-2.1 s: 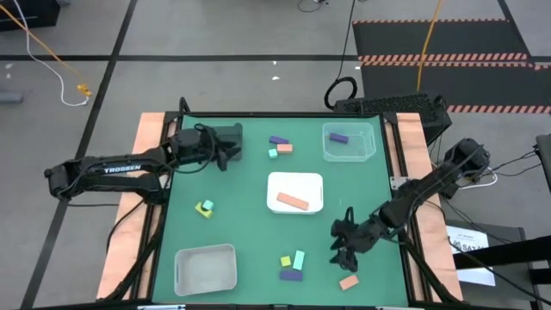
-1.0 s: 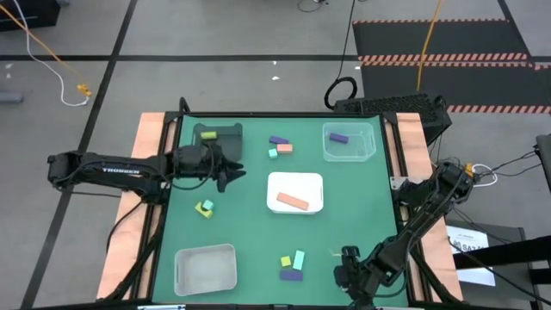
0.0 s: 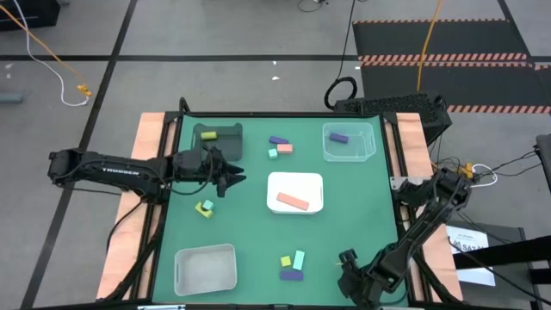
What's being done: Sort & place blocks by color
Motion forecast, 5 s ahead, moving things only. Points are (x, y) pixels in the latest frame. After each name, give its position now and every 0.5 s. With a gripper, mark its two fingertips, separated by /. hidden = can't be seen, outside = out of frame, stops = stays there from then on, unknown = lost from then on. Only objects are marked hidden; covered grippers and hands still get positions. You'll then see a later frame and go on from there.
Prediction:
salmon block: hidden hidden hidden (318, 217) (308, 189) (299, 160) (297, 174) (295, 187) stops
robot's left gripper: (244, 171)/(246, 177) (244, 170)/(246, 177) (245, 169)/(247, 177) (246, 155)/(247, 165) (246, 152)/(247, 162) (246, 154)/(247, 164) (246, 154)/(247, 164) (246, 156)/(248, 166) (255, 150)/(257, 161) (266, 141)/(270, 150) (269, 146)/(273, 154)
robot's right gripper: (351, 295)/(344, 279) (349, 289)/(345, 279) (339, 280)/(338, 273) (316, 205)/(318, 198) (301, 163)/(304, 157) (295, 164)/(299, 158) (296, 182)/(299, 177) (292, 191)/(298, 180) (295, 181)/(301, 168) stops

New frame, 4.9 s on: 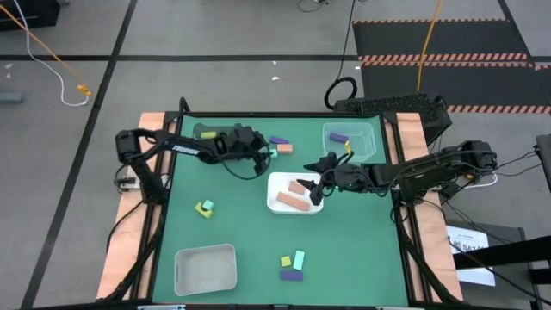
mint cube: (273, 153) (273, 153) (273, 153) (273, 150) (275, 140) (277, 156) (266, 189) (227, 235) (212, 258) (217, 257) (221, 253)
robot's left gripper: (269, 145)/(273, 153) (270, 149)/(273, 157) (273, 150)/(276, 157) (275, 148)/(277, 154) (278, 137)/(280, 144) (280, 149)/(282, 157) (270, 188)/(270, 195) (225, 234)/(227, 240) (206, 255)/(209, 261) (211, 253)/(217, 265) (212, 210)/(218, 221)

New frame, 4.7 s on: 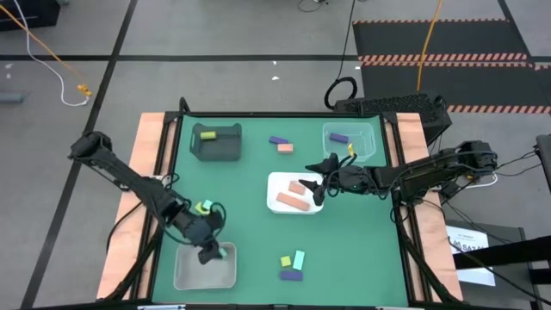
mint cube: (208, 205) hidden hidden hidden hidden (254, 189) (247, 215) (221, 245) (209, 258) (210, 263) (210, 263)
robot's left gripper: (219, 247)/(222, 258) (203, 196)/(211, 205) (204, 196)/(212, 205) (205, 200)/(212, 207) (226, 191)/(230, 196) (256, 182)/(257, 191) (255, 206)/(253, 214) (215, 245)/(217, 249) (203, 246)/(208, 255) (212, 242)/(212, 253) (199, 207)/(197, 218)

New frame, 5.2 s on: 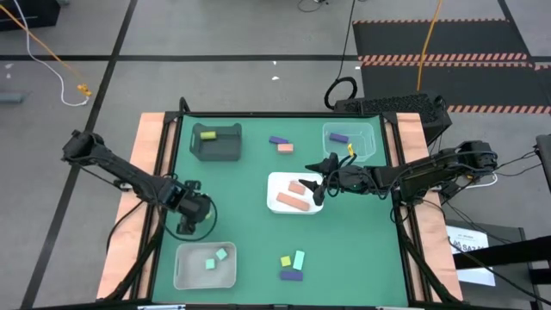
yellow block: (202, 211) hidden hidden hidden (254, 181) (255, 171) hidden hidden hidden hidden hidden
robot's left gripper: (200, 207)/(198, 218) (207, 207)/(205, 217) (209, 212)/(209, 215) (246, 191)/(246, 194) (259, 183)/(259, 187) (253, 153)/(254, 156) (216, 125)/(219, 126) (217, 129)/(219, 130) (220, 135)/(225, 137) (226, 133)/(232, 136) (258, 136)/(262, 141)

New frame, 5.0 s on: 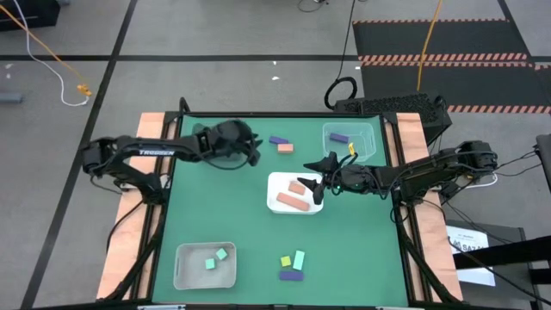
robot's left gripper: (258, 136)/(262, 141) (261, 168)/(264, 174) (262, 174)/(265, 180) (262, 174)/(265, 180) (265, 172)/(268, 178) stops
robot's right gripper: (297, 178)/(303, 165) (296, 175)/(302, 163) (295, 172)/(301, 160) (294, 155)/(302, 143) (291, 146)/(300, 133) (286, 140)/(295, 130) (276, 142)/(285, 130) (273, 154)/(279, 140) (277, 154)/(283, 139) (281, 152)/(285, 141) (283, 150)/(285, 145)

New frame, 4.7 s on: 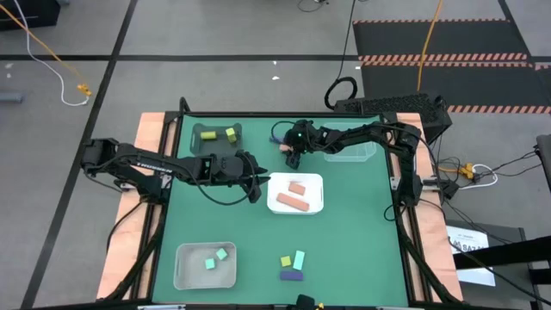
salmon block: (287, 148) (287, 138) (287, 128) (282, 137) (279, 164) (290, 181) (303, 191) (307, 198) stops
robot's left gripper: (267, 171)/(270, 177) (267, 171)/(270, 177) (267, 171)/(270, 177) (267, 171)/(270, 178) (267, 171)/(270, 178) (267, 174)/(270, 181) (267, 176)/(270, 183) (268, 173)/(272, 179) (273, 155)/(277, 161) (263, 156)/(268, 161) (254, 168)/(258, 173)
robot's right gripper: (282, 151)/(285, 143) (282, 147)/(284, 142) (281, 133)/(283, 128) (277, 141)/(278, 134) (274, 165)/(275, 157) (285, 195)/(286, 188) (298, 191)/(301, 186) (296, 186)/(301, 177) (297, 175)/(302, 165) (304, 147)/(311, 139) (287, 135)/(296, 129)

